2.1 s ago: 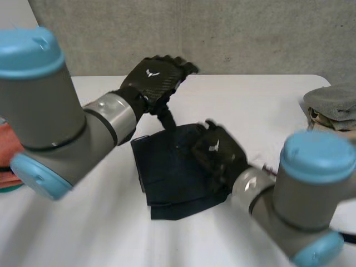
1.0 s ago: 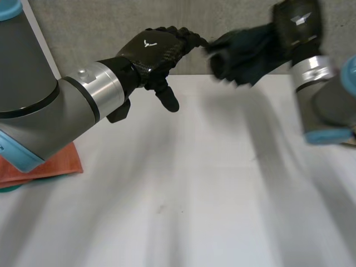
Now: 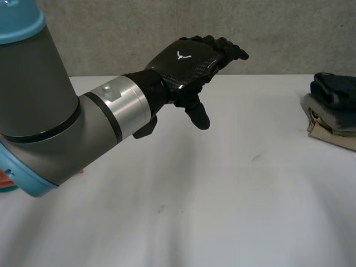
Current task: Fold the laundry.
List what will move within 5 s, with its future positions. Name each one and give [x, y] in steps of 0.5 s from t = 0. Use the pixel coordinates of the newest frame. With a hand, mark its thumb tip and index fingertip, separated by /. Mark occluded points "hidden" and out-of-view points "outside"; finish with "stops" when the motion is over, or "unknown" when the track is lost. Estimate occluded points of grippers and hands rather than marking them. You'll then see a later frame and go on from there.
orange towel: [37, 150] [37, 150] [33, 144] [196, 126] [214, 162] [210, 166] [210, 166] [209, 163] [210, 156] [215, 141] [219, 135]
left robot hand: [206, 127]/[248, 57] [121, 81]/[130, 12] [19, 136]/[27, 113] [174, 120]/[181, 99] [166, 168]/[183, 123] [132, 178]/[148, 131] [131, 176]/[146, 129] [130, 172]/[144, 124] [126, 170]/[140, 121] [164, 166]/[168, 121] [170, 123]/[170, 106]
right robot hand: outside [278, 98]/[256, 39] [260, 171]/[230, 123] [280, 160]/[256, 108] [275, 182]/[252, 128] [249, 224]/[218, 171] [227, 204]/[210, 170] [225, 200]/[209, 161] [224, 162]/[210, 133] [228, 88]/[218, 70] [252, 84]/[243, 71]

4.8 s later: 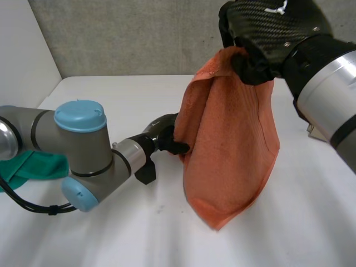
orange towel: [227, 136] [207, 133] [199, 68] [186, 103] [180, 143] [181, 143] [183, 143] [208, 129] [210, 114] [210, 106] [211, 101]
left robot hand: [188, 149]/[188, 131] [142, 85]/[144, 70] [133, 45]/[134, 32] [142, 113]/[152, 77] [118, 159]/[134, 121] [105, 140]/[121, 114] [117, 129]/[126, 113] [87, 117]/[90, 109] [88, 92]/[90, 84] [112, 97]/[113, 87] [139, 111]/[138, 99]
right robot hand: [235, 61]/[228, 47] [277, 119]/[267, 106] [275, 49]/[271, 36] [270, 97]/[265, 82] [274, 149]/[267, 133] [277, 156]/[268, 140] [278, 156]/[270, 140] [340, 93]/[330, 81] [334, 64]/[328, 51] outside outside

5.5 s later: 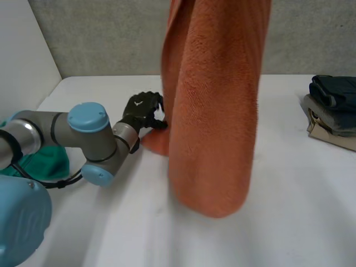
orange towel: [212, 95] [227, 108] [181, 135] [192, 70] [191, 81] [192, 117] [193, 129] [195, 135] [201, 169] [206, 149] [220, 152]
left robot hand: [166, 125]/[164, 111] [85, 58]/[83, 50] [74, 106]/[75, 98] [80, 27]/[83, 18] [89, 93]/[92, 82] [93, 139]/[97, 119] [87, 158]/[92, 139] [75, 168]/[83, 153] [77, 191]/[96, 168] [116, 123]/[130, 102] [114, 130]/[129, 98]
right robot hand: outside outside [328, 120]/[316, 107] [318, 14]/[315, 3] [296, 81]/[292, 67] [304, 130]/[297, 117] [310, 151]/[302, 138] [320, 162]/[309, 147] [333, 185]/[314, 164] [303, 129]/[296, 111] outside

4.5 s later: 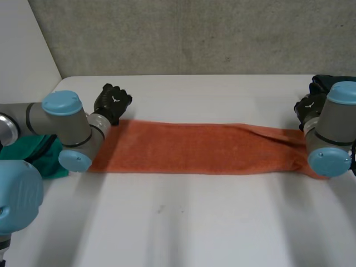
orange towel: [206, 149] [220, 152] [234, 154] [235, 160] [199, 158] [194, 159] [181, 160] [170, 161] [169, 162] [167, 162] [166, 160]
left robot hand: [116, 123]/[130, 102] [114, 130]/[129, 98] [111, 136]/[128, 94] [106, 138]/[121, 87] [100, 145]/[115, 93] [117, 146]/[134, 93] [126, 136]/[140, 80] [135, 131]/[149, 74] [148, 135]/[169, 81] [165, 141]/[194, 88] [176, 137]/[210, 82]
right robot hand: [303, 129]/[296, 111] outside outside [313, 132]/[303, 111] [174, 162]/[163, 143] [236, 173]/[223, 150] [222, 158]/[210, 117] [193, 155]/[179, 101] [190, 175]/[170, 125] [187, 189]/[165, 144] [184, 183]/[165, 147]

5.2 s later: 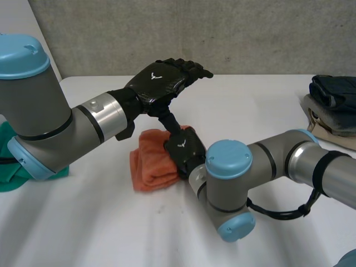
dark navy folded garment: [340, 96] [340, 96] [340, 96] [340, 96] [340, 96] [340, 96] [340, 96] [339, 103] hidden [339, 104] [339, 104]
orange towel: [165, 159] [195, 140] [198, 140] [199, 140] [201, 134] [210, 113] [346, 19] [345, 75] [345, 86] stops
green towel: [29, 153] [29, 153] [29, 153] [29, 153] [29, 153] [29, 153] [29, 153] [29, 153] [29, 153] [29, 153] [64, 126]
left robot hand: [177, 133]/[212, 76] [176, 122]/[209, 62] [175, 126]/[209, 66] [176, 128]/[208, 69] [174, 127]/[207, 69] [173, 127]/[206, 68] [175, 125]/[208, 64] [189, 130]/[228, 66] [119, 88]/[126, 22] [39, 131]/[44, 92] [77, 95]/[86, 74]
right robot hand: [182, 176]/[166, 147] [207, 151]/[190, 123] [210, 164]/[195, 133] [209, 172]/[193, 137] [211, 162]/[195, 125] [221, 122]/[209, 96] outside outside [251, 92]/[228, 27] [243, 160]/[217, 106] [254, 173]/[230, 119]

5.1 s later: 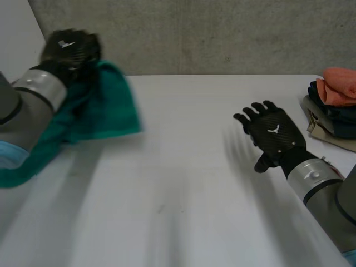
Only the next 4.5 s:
green towel: [72, 120] [166, 161] [166, 161] [172, 157] [183, 156] [187, 162] [186, 165] [188, 161] [196, 149] [203, 75]
left robot hand: [90, 81]/[98, 62] [204, 157]/[227, 106] [85, 180]/[100, 144] [75, 169]/[85, 145] [81, 143]/[84, 132] [99, 143]/[101, 127] [106, 169]/[114, 146] [89, 155]/[95, 141] [73, 119]/[76, 109] [66, 47]/[70, 43]
right robot hand: [257, 170]/[234, 116] [283, 159]/[274, 104] [272, 202]/[260, 165] [280, 170]/[271, 146] [296, 130]/[288, 115] [291, 126]/[283, 112] [273, 149]/[265, 133] [288, 140]/[279, 125] [317, 121]/[305, 108] outside

